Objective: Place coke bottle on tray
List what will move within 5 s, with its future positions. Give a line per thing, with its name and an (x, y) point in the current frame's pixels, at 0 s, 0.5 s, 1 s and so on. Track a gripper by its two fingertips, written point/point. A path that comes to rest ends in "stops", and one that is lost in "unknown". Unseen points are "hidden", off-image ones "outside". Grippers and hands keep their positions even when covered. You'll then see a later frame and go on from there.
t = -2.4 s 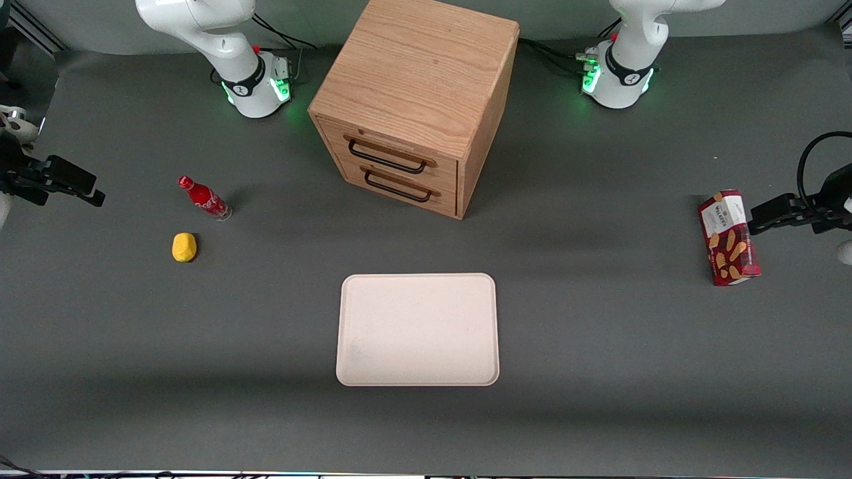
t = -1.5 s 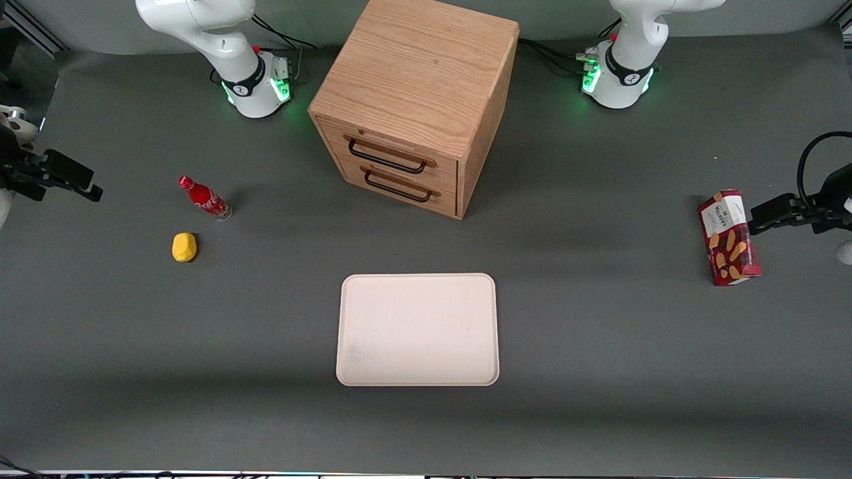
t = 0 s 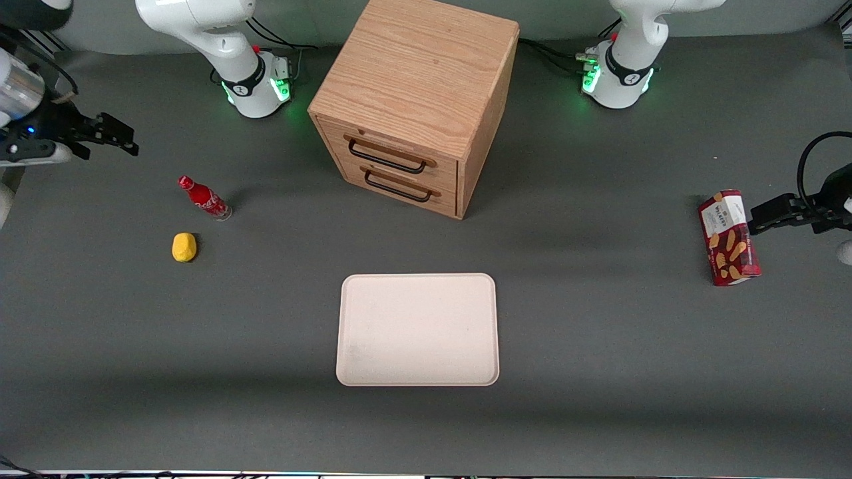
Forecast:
red coke bottle: (205, 198) (205, 198) (205, 198) (205, 198) (205, 198) (205, 198) (194, 198) (162, 188) (127, 176) (182, 211) (237, 245)
gripper: (90, 155)/(135, 152) (137, 181)/(176, 178) (161, 187)/(197, 185) (166, 190)/(200, 188) (167, 188)/(201, 186) (179, 186)/(198, 185) (182, 184)/(193, 183) (139, 177)/(152, 176) (64, 136)/(82, 135) (66, 160)/(84, 158) (182, 225)/(200, 222)

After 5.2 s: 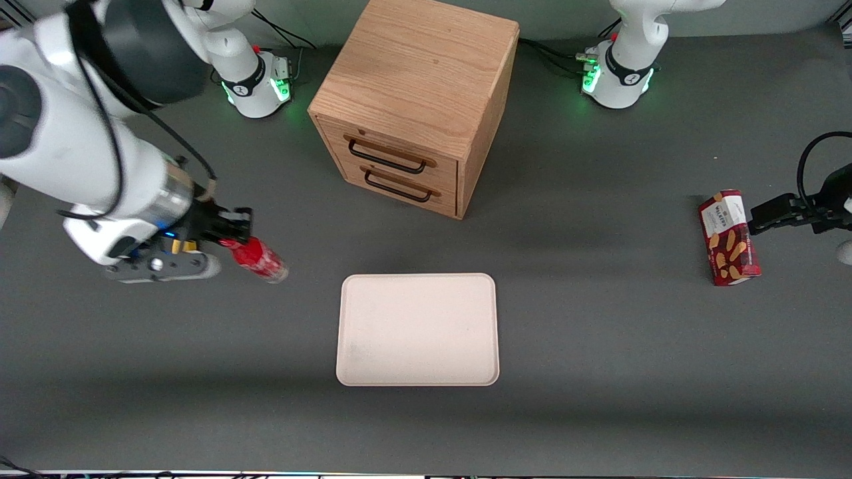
red coke bottle: (256, 257) (329, 289) (351, 328) (357, 338) stops
gripper: (229, 240)/(246, 239) (313, 270)/(329, 272) (331, 314)/(346, 316) (339, 321)/(353, 324) (341, 331)/(354, 333) (333, 329)/(360, 336) (307, 310)/(349, 320) (230, 222)/(283, 234) (124, 179)/(185, 185) (50, 181)/(109, 179) (66, 197)/(118, 193)

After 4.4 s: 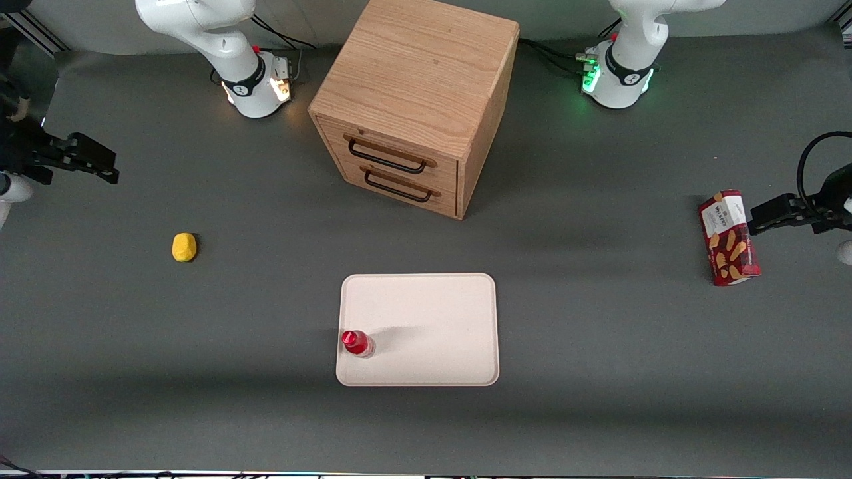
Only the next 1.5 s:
gripper: (55, 180)/(115, 179) (60, 196)/(114, 191) (56, 193)/(109, 188) (42, 191)/(97, 186)

